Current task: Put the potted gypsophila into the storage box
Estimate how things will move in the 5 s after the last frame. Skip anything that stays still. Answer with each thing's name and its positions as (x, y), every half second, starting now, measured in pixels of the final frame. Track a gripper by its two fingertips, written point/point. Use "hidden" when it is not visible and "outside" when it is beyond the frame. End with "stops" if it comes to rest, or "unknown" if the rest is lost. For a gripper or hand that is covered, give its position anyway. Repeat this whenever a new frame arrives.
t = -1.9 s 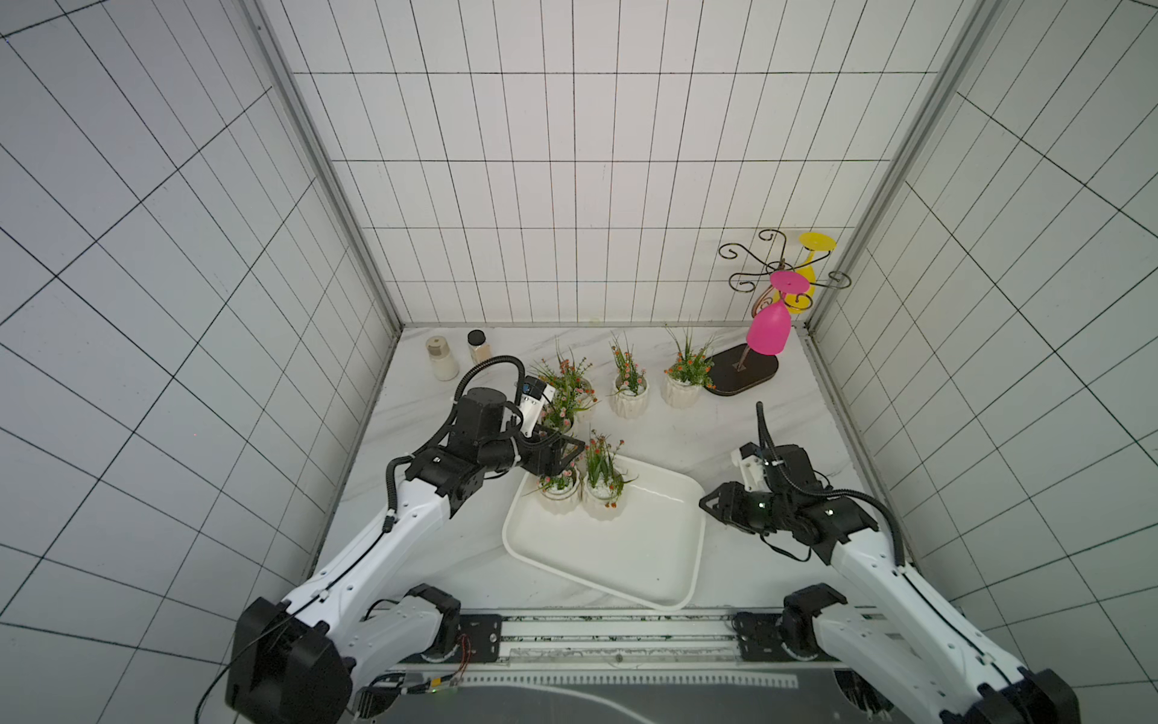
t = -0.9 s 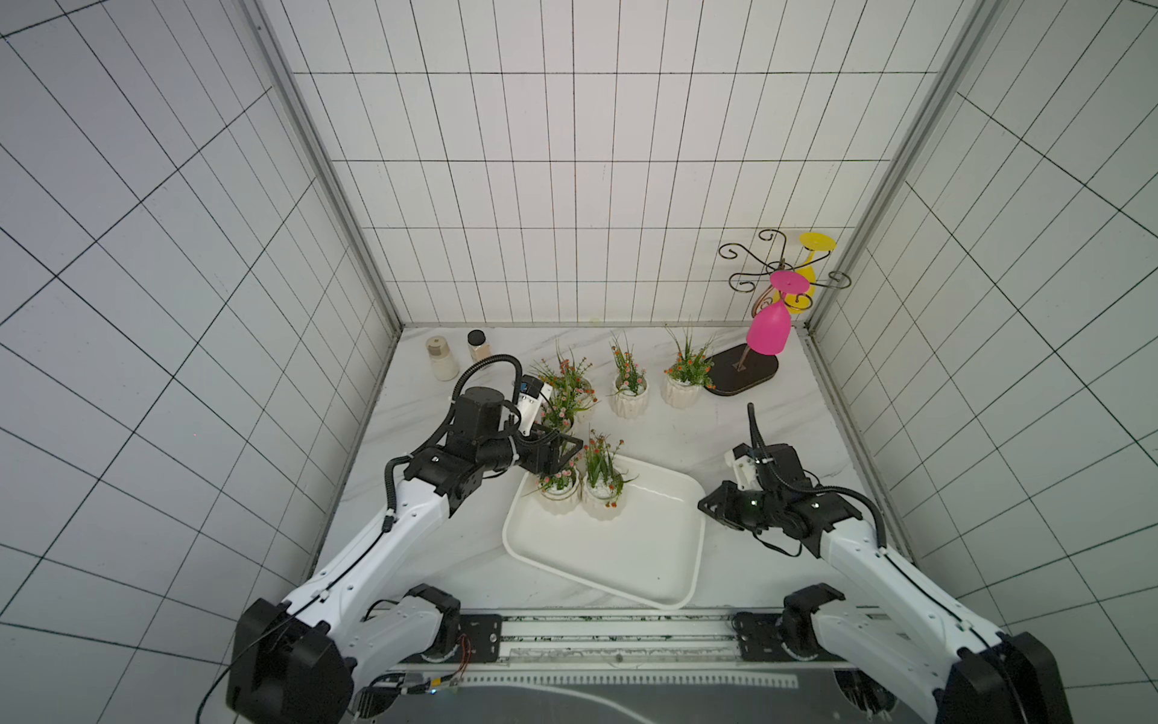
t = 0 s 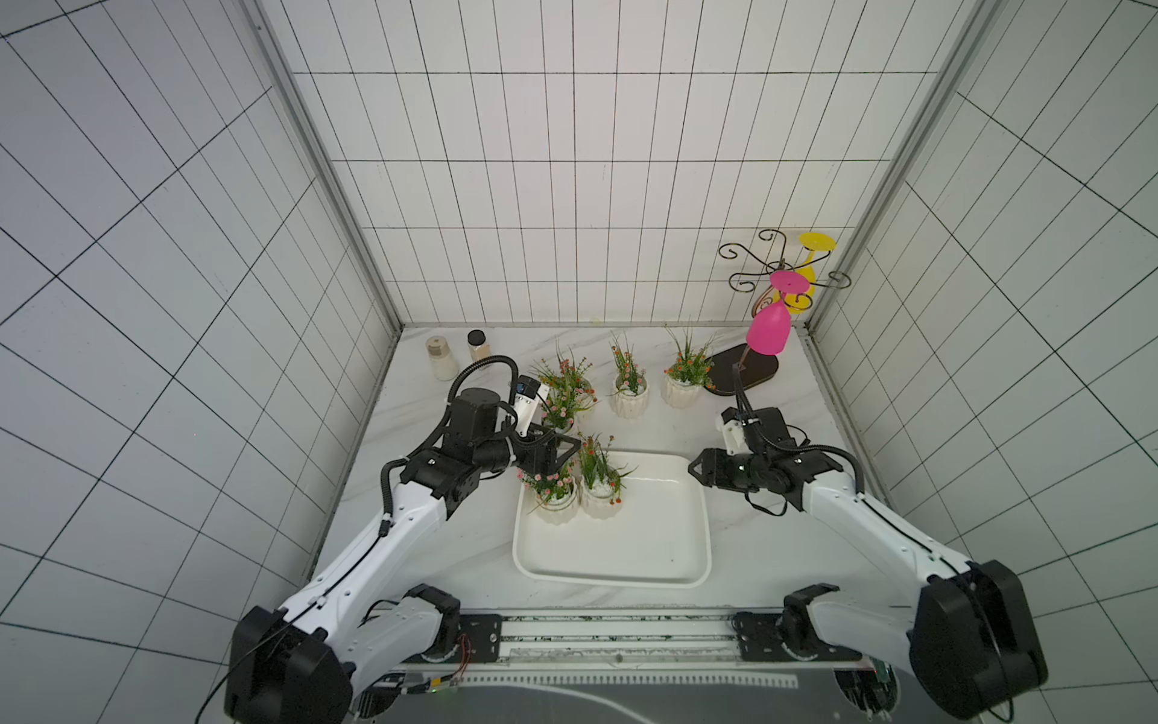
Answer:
white pot with orange flowers: (684, 378) (684, 378) (684, 378) (684, 378) (684, 378) (684, 377) (684, 375) (684, 375) (687, 368) (691, 358) (702, 361)
robot's right gripper: (689, 469)/(710, 473) (687, 434)/(728, 434) (674, 402)/(714, 395) (670, 404)/(708, 397) (665, 386)/(703, 379) (664, 379)/(701, 373) (664, 373)/(699, 367) (666, 371)/(697, 365) (667, 368)/(697, 362) (673, 353)/(705, 346) (682, 358)/(715, 349)

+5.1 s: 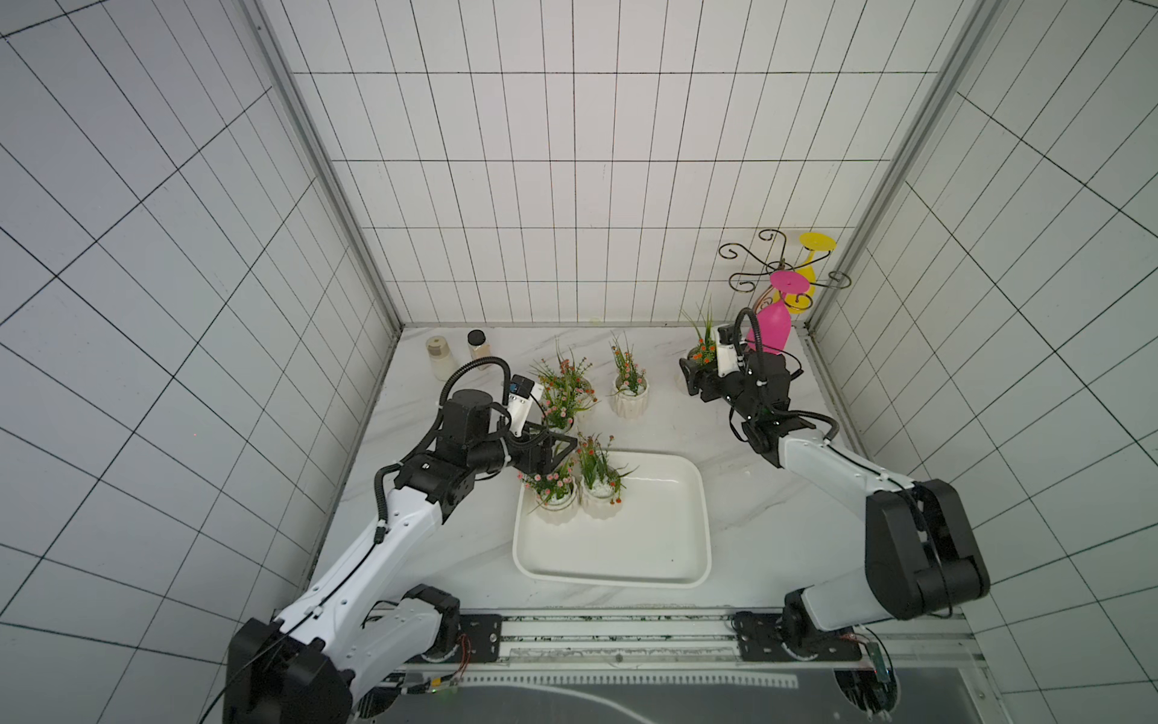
white pot with orange flowers: (704, 362) (711, 375) (709, 398) (690, 429) (675, 455) (668, 472) (663, 480) (657, 483) stops
robot's left gripper: (548, 431)/(575, 442) (548, 431)/(575, 443) (547, 430)/(574, 443) (553, 429)/(578, 445) (563, 439)/(589, 460) stops
robot's right gripper: (684, 359)/(717, 350) (688, 372)/(723, 359) (683, 399)/(716, 382) (666, 428)/(695, 405) (654, 462)/(678, 435) (648, 479)/(670, 450) (643, 494)/(662, 461) (639, 495)/(657, 462) (633, 493)/(651, 461) (629, 493)/(650, 453) (651, 476)/(680, 438)

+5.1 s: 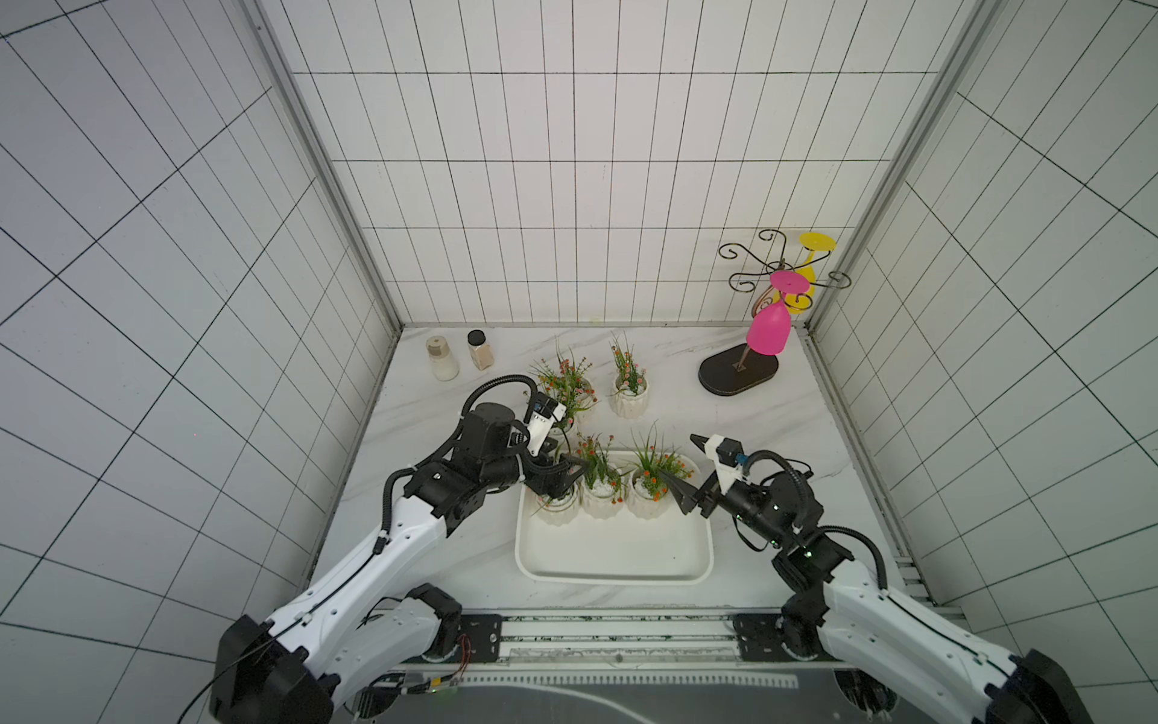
robot's left gripper: (558, 444)/(587, 465) (533, 429)/(570, 443) (520, 403)/(563, 413) (528, 412)/(569, 425) (532, 418)/(572, 430) (536, 411)/(575, 421) (538, 411)/(577, 421) (542, 414)/(576, 423) (539, 406)/(573, 415) (534, 395)/(570, 406) (529, 385)/(567, 399)
robot's right gripper: (659, 471)/(689, 438) (679, 460)/(714, 449) (689, 431)/(728, 428) (691, 428)/(727, 426) (692, 424)/(726, 424) (690, 422)/(723, 421) stops

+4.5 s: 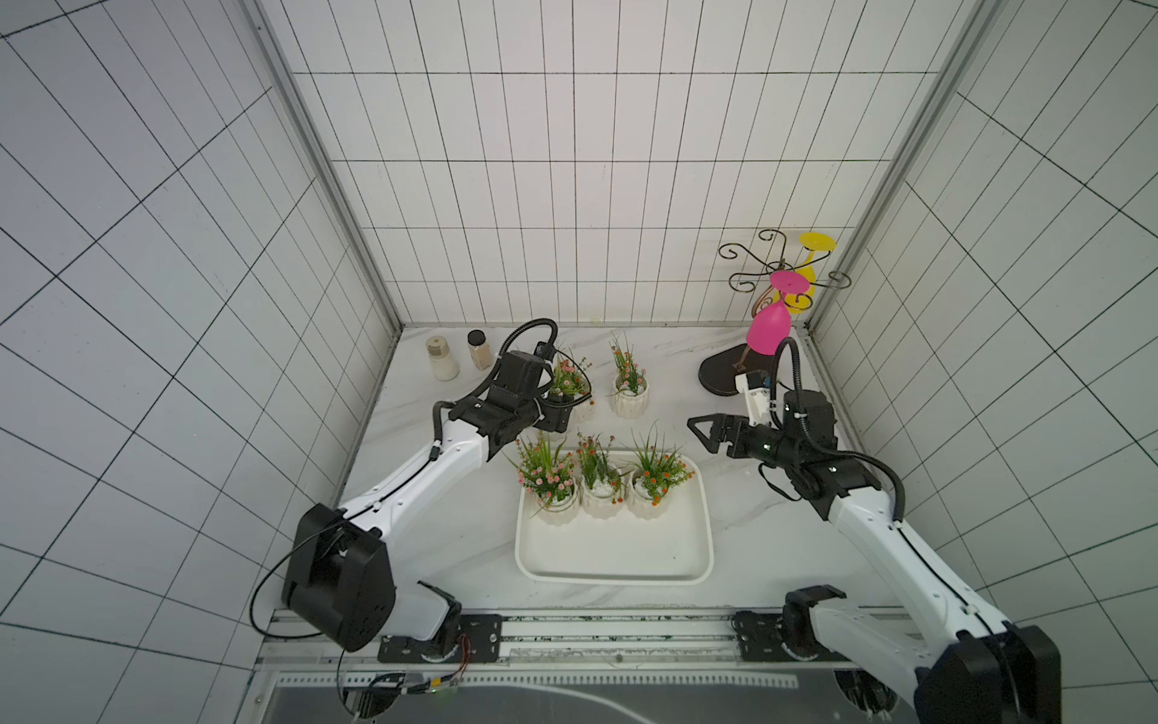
white pot with pink flowers: (557, 398) (557, 400) (560, 411) (571, 456) (583, 501) (578, 519) (576, 535) (572, 545) stops
robot's left gripper: (534, 395)/(570, 406) (529, 385)/(567, 399) (543, 400)/(579, 424) (571, 437)/(599, 476) (579, 473)/(598, 519) (578, 489)/(594, 536) (579, 501)/(590, 550) (578, 517)/(585, 565) (574, 524)/(579, 572) stops
robot's right gripper: (689, 422)/(718, 423) (689, 423)/(717, 424) (688, 427)/(715, 428) (688, 435)/(713, 434) (692, 448)/(716, 448) (697, 464)/(719, 468) (700, 473)/(722, 477) stops

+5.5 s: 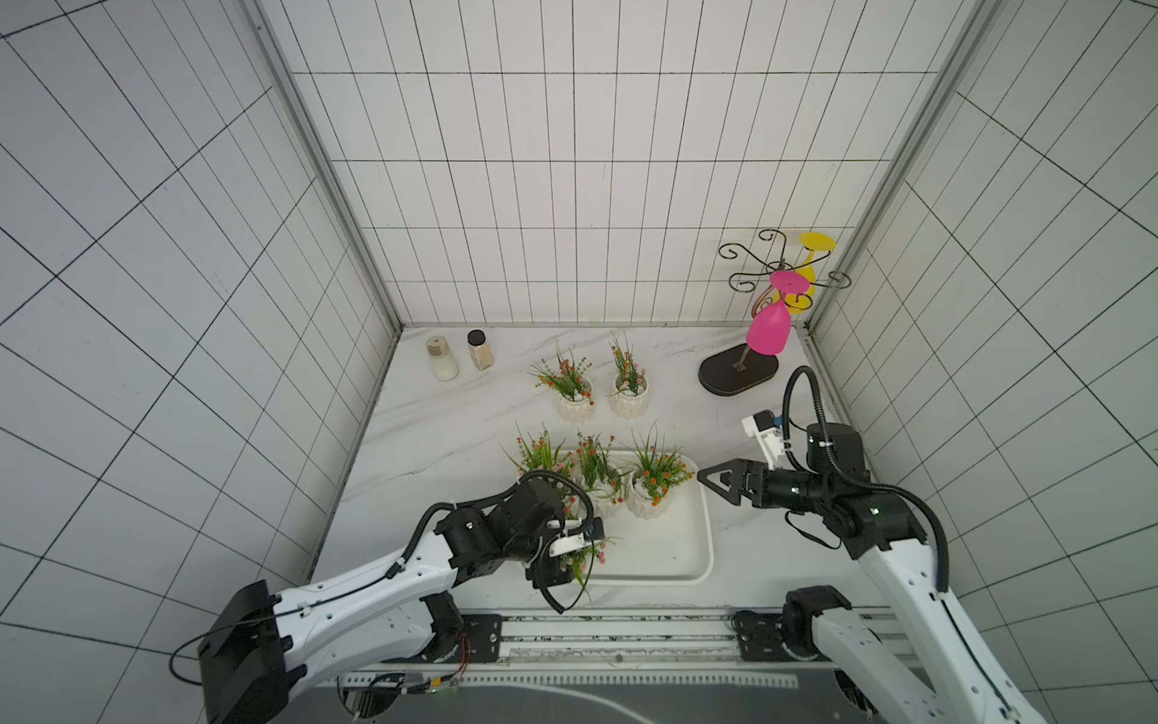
robot's left gripper: (572, 524)/(577, 571) (575, 521)/(580, 575) (584, 507)/(588, 564) (588, 480)/(602, 538) (580, 416)/(615, 461) (532, 381)/(575, 400) (491, 391)/(531, 389) (484, 407)/(520, 399) (493, 413)/(525, 407) (499, 415)/(529, 409) (502, 417)/(531, 411)
robot's right gripper: (698, 475)/(720, 478) (698, 475)/(720, 478) (698, 474)/(721, 477) (700, 472)/(726, 474) (700, 466)/(729, 468) (700, 448)/(731, 446) (696, 425)/(729, 417) (675, 426)/(708, 407) (657, 417)/(684, 392) (644, 419)/(664, 390) (629, 412)/(646, 382)

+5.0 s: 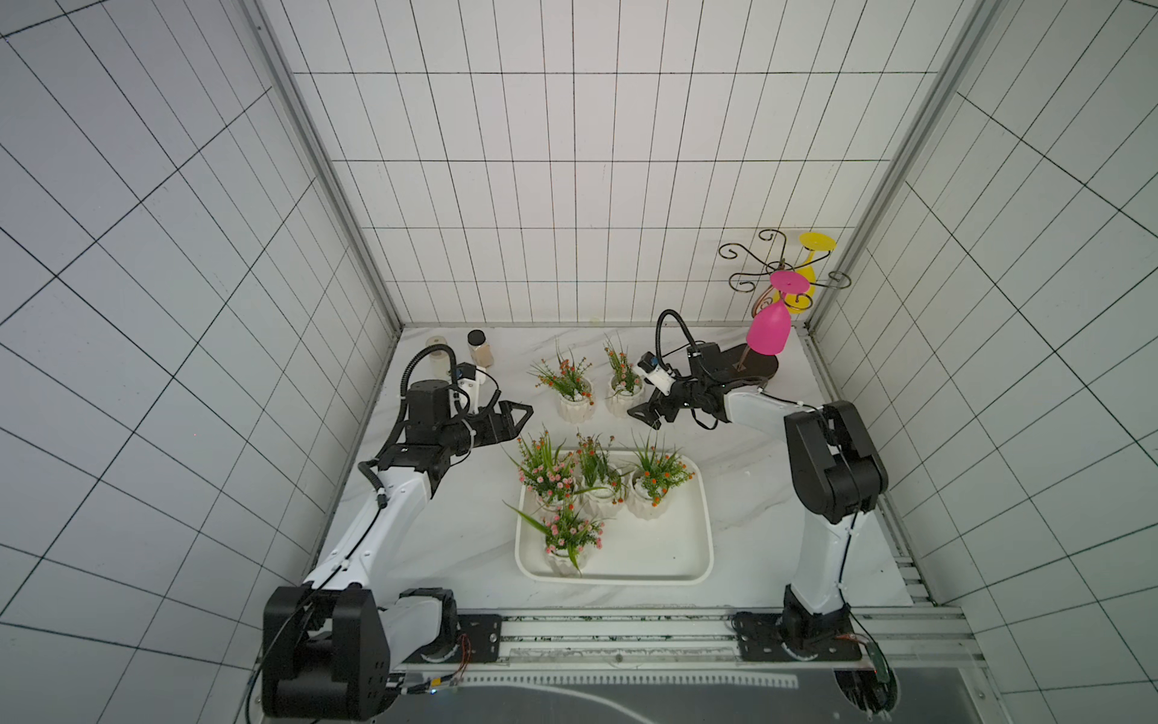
white pot with upright flowers: (626, 386) (622, 386) (622, 386) (621, 384) (621, 384) (621, 379) (624, 363) (630, 357) (638, 364) (646, 374) (653, 386)
robot's left gripper: (503, 417)/(531, 410) (504, 417)/(532, 410) (504, 417)/(532, 411) (505, 417)/(532, 411) (505, 417)/(532, 411) (505, 418)/(532, 411) (508, 414)/(534, 409) (512, 412)/(536, 408) (519, 412)/(542, 410) (529, 410)/(551, 413) (534, 409)/(554, 415)
robot's right gripper: (628, 412)/(645, 381) (619, 408)/(635, 378) (611, 403)/(628, 373) (607, 396)/(624, 367) (607, 394)/(622, 369) (608, 388)/(624, 363) (609, 369)/(627, 342) (616, 364)/(636, 336) (625, 367)/(646, 338) (632, 380)/(654, 348) (640, 399)/(663, 366)

